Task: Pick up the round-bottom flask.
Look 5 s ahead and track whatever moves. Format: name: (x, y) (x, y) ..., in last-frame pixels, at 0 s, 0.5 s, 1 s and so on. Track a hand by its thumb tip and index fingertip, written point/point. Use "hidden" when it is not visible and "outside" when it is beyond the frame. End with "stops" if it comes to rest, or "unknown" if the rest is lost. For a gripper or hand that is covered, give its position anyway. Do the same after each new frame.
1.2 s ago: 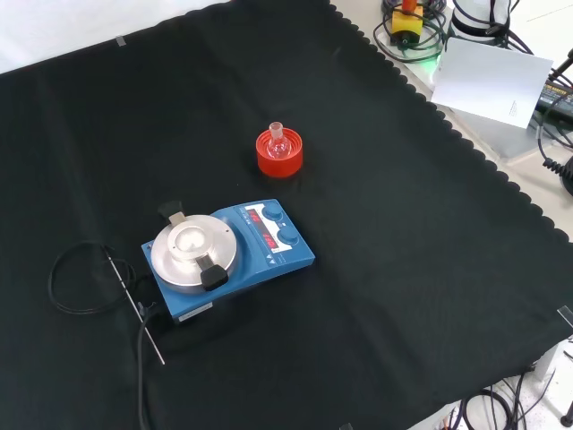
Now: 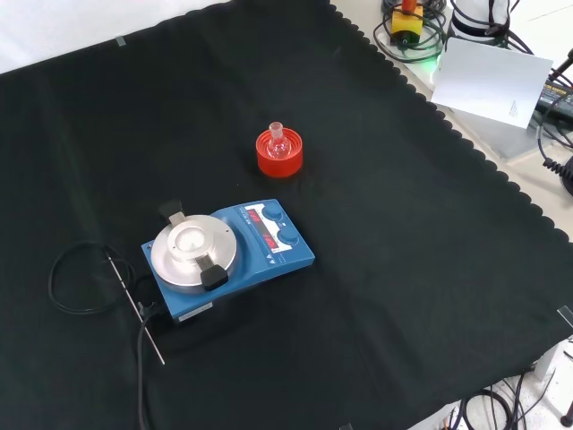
white five-fingered robot hand: outside outside (278, 44)/(231, 32) (283, 71)/(236, 61) (287, 98)/(241, 90) (291, 122)/(246, 116) (293, 131)/(250, 125) (292, 134)/(252, 129) (292, 137)/(254, 132) (290, 137)/(255, 133) (289, 137)/(260, 133)

